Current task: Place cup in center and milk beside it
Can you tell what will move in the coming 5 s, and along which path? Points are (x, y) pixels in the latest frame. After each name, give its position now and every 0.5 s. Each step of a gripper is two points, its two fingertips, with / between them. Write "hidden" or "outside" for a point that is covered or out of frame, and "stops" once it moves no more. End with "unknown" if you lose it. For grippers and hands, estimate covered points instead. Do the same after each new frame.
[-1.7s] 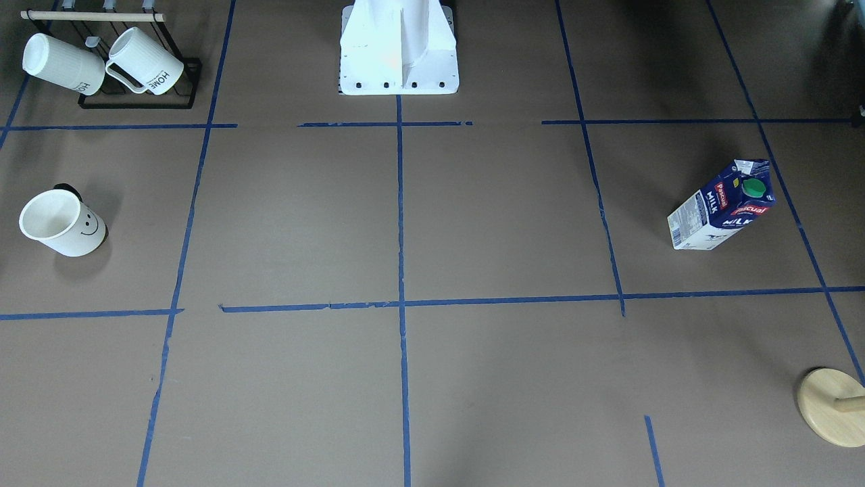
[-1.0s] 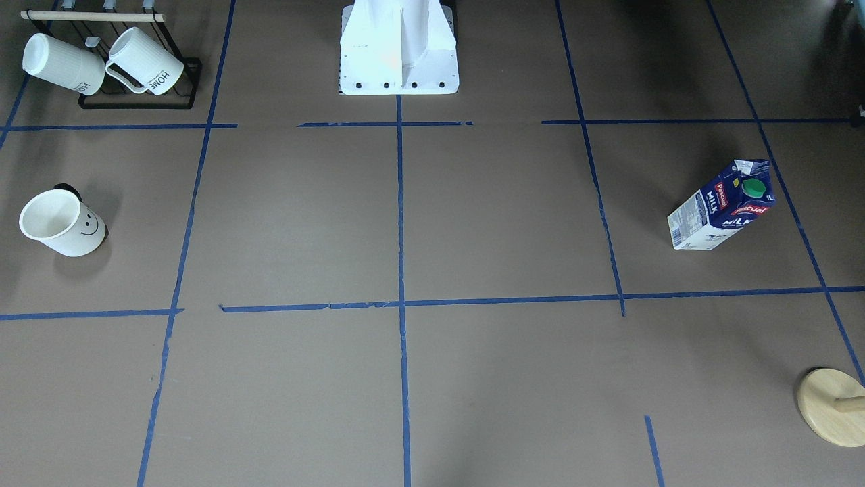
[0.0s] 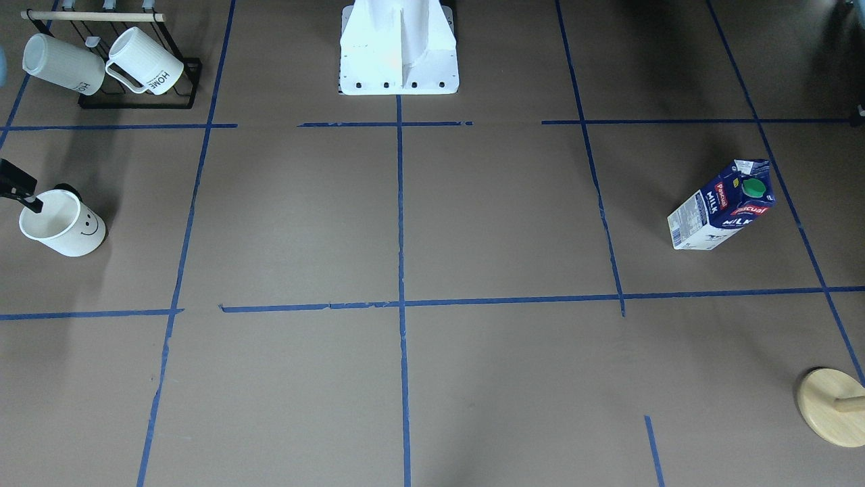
white mug with black handle: (63, 222) (67, 223) (70, 224) (87, 234) (151, 251) (277, 267) (342, 270) (375, 267) stops
robot's right gripper: (49, 212)/outside (64, 216)/(14, 224) (66, 231)/(35, 237) (61, 238)/(59, 238) (118, 266)/(116, 266) (257, 276)/(255, 276) (337, 275)/(335, 275) (353, 270)/(351, 270) (358, 270)/(350, 269) (369, 273)/(329, 268) (304, 273)/(245, 268)

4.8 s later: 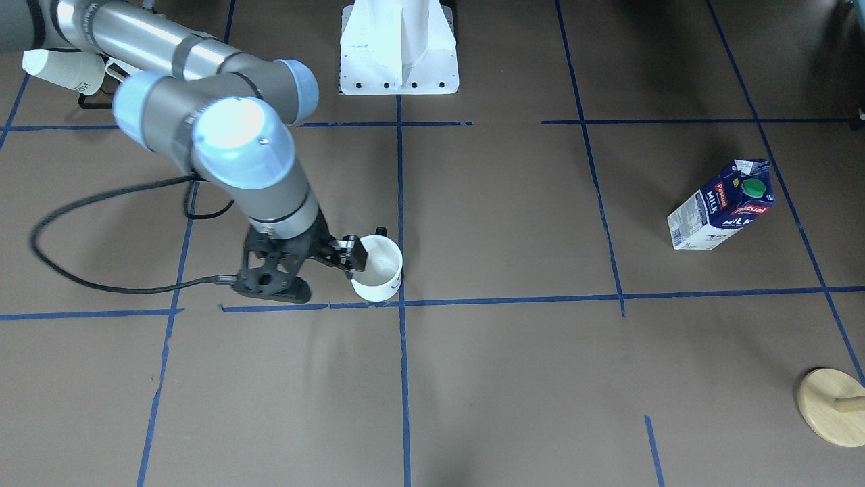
blue and white milk carton: (722, 207) (722, 207) (722, 207) (722, 207) (722, 207) (722, 207) (722, 207) (715, 211) (708, 215) (700, 219) (600, 222)
robot's left gripper: outside/(851, 134) outside/(858, 151) outside/(857, 161) outside/(859, 168) outside/(843, 176) (825, 201)/(772, 194) (781, 204)/(732, 199) (766, 204)/(718, 199) (752, 207)/(724, 205) (733, 216)/(711, 214) (637, 212)/(612, 212)
robot's right gripper: (352, 274)/(297, 267) (200, 278)/(135, 278) outside outside outside stops

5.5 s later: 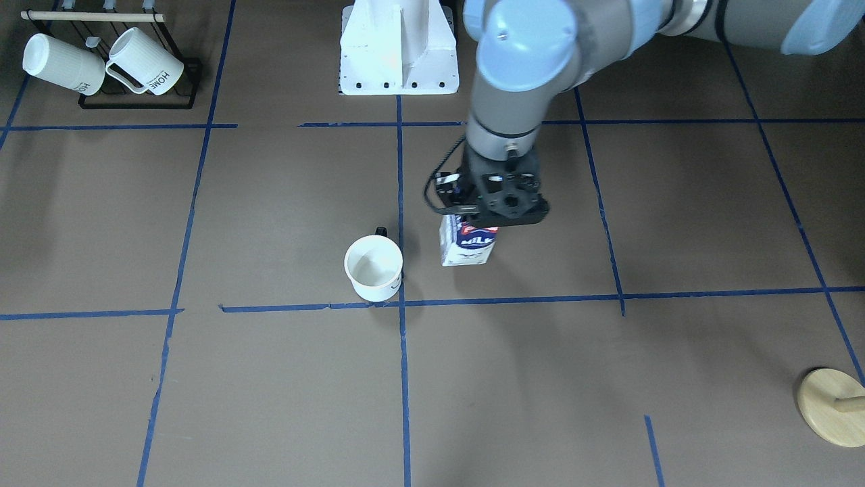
blue and white milk carton: (469, 223) (448, 235) (434, 246) (434, 254) stops
robot's left gripper: (494, 218)/(469, 220) (455, 237)/(431, 239) (448, 246)/(421, 248) (462, 241)/(406, 244) (524, 220)/(462, 217) (722, 222)/(660, 208) outside/(820, 177) outside/(854, 141) outside/(847, 125) outside/(848, 128) outside/(858, 130)

